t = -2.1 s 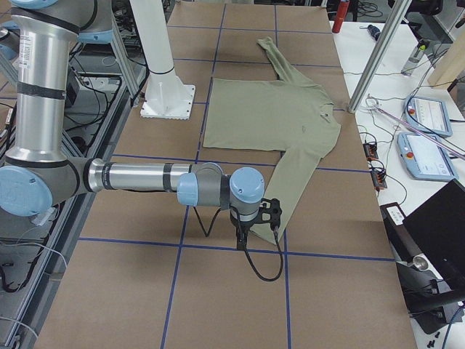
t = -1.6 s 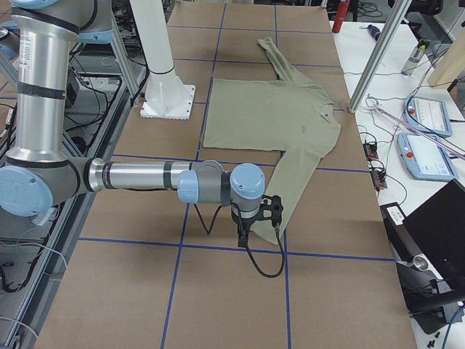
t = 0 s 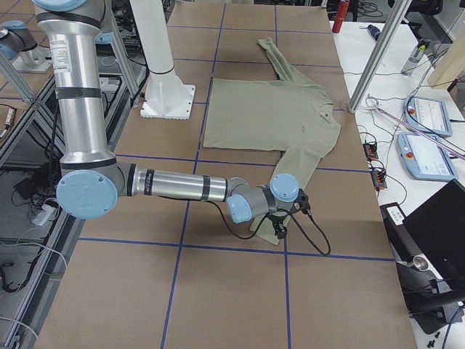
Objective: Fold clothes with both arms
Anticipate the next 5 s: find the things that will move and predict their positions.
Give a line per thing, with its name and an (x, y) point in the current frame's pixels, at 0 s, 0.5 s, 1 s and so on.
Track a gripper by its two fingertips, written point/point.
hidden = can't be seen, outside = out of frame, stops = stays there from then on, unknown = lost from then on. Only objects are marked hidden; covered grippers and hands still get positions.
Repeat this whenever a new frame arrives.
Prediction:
robot's right gripper: (268, 212)/(277, 233) (274, 223)/(283, 244) (275, 220)/(282, 241) (266, 225)/(273, 246) (266, 224)/(272, 244) (265, 224)/(271, 244) (264, 226)/(270, 245) (263, 228)/(269, 245) (265, 230)/(268, 240) (268, 228)/(269, 231) (266, 222)/(266, 223)

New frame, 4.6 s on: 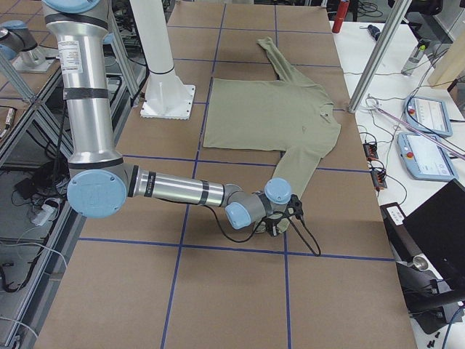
olive green long-sleeved shirt: (275, 123) (275, 122) (274, 120) (274, 117) (273, 114) stops
robot's left gripper: (280, 0)/(275, 6) (280, 0)/(275, 6) (280, 0)/(275, 6) (280, 0)/(275, 6) (280, 0)/(275, 6) (280, 1)/(275, 6) (279, 1)/(275, 6) (280, 1)/(276, 6) (280, 1)/(276, 7) (280, 6)/(278, 12) (275, 17)/(275, 23)
robot's right gripper: (268, 226)/(268, 228) (267, 218)/(267, 218) (278, 184)/(278, 185) (297, 132)/(297, 133) (301, 76)/(301, 77) (289, 70)/(289, 71) (287, 76)/(287, 77) (286, 66)/(287, 70) (284, 59)/(288, 70) (284, 66)/(286, 79) (284, 77)/(285, 91)

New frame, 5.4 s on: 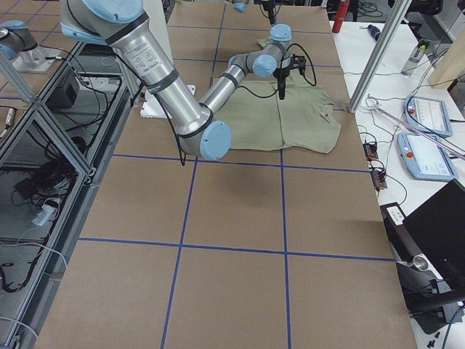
robot's left gripper: (273, 24)/(273, 30) (270, 32)/(271, 38) (270, 34)/(270, 41) (268, 36)/(268, 43) (266, 36)/(266, 43) (265, 37)/(266, 43) (265, 38)/(265, 44) (264, 38)/(264, 44) (264, 39)/(264, 44) stops

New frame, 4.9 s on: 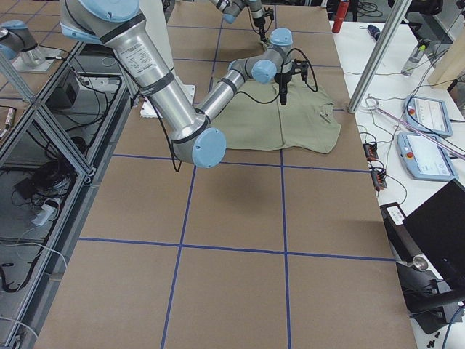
robot's left gripper: (264, 42)/(264, 43) (263, 38)/(263, 39) (271, 36)/(271, 37) (286, 42)/(286, 42) (301, 55)/(301, 55) (296, 79)/(296, 80) (285, 103)/(285, 103) (271, 120)/(271, 121) (267, 121)/(271, 125) (268, 105)/(272, 111) (259, 77)/(259, 84)
robot's right gripper: (283, 90)/(283, 105) (282, 94)/(282, 108) (274, 104)/(274, 120) (266, 129)/(266, 146) (258, 155)/(259, 174) (256, 165)/(257, 185) (258, 166)/(259, 186) (261, 166)/(261, 186) (261, 165)/(262, 185) (261, 160)/(262, 180) (250, 154)/(250, 173)

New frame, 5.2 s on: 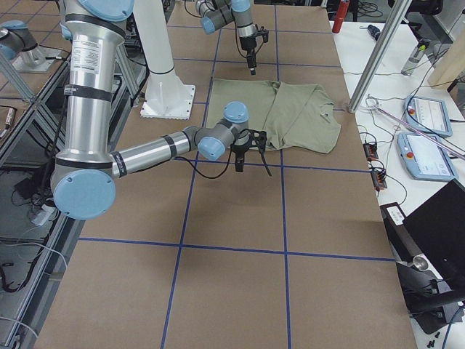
robot's left gripper: (255, 69)/(254, 76) (249, 59)/(247, 66) (248, 57)/(245, 63) (248, 56)/(245, 63) (247, 55)/(245, 62) (247, 54)/(244, 61) (246, 53)/(243, 60) (246, 53)/(243, 59) (246, 53)/(243, 59) (242, 56)/(240, 63) (222, 72)/(222, 80)
robot's right gripper: (243, 153)/(241, 170) (222, 144)/(219, 159) (212, 138)/(209, 153) (212, 137)/(209, 150) (210, 138)/(207, 150) (209, 140)/(207, 149) (208, 140)/(206, 150) (208, 144)/(207, 149) (208, 144)/(208, 145) (209, 138)/(209, 139) (212, 131)/(212, 132)

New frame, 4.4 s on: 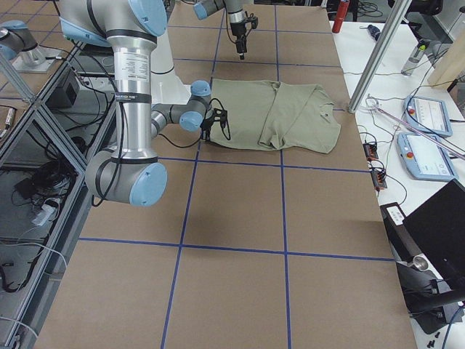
olive green long-sleeved shirt: (271, 116) (272, 116) (272, 116) (273, 116) (273, 116) (273, 115) (273, 114) (266, 111) (257, 107) (249, 104) (244, 103)
robot's left gripper: (245, 54)/(243, 60) (226, 69)/(226, 76) (219, 75)/(219, 84) (216, 76)/(216, 85) (215, 79)/(215, 85) (215, 82)/(215, 83) (214, 77)/(214, 78) (207, 64)/(207, 64) (194, 53)/(194, 54) (187, 50)/(187, 51) (185, 50)/(185, 51)
robot's right gripper: (208, 140)/(208, 141) (211, 132)/(211, 133) (214, 129)/(214, 130) (216, 126)/(215, 127) (216, 126)/(216, 127) (217, 127)/(217, 127) (218, 125)/(218, 126) (206, 118)/(206, 118) (192, 106)/(191, 106) (188, 99)/(188, 100) (189, 98)/(189, 99)

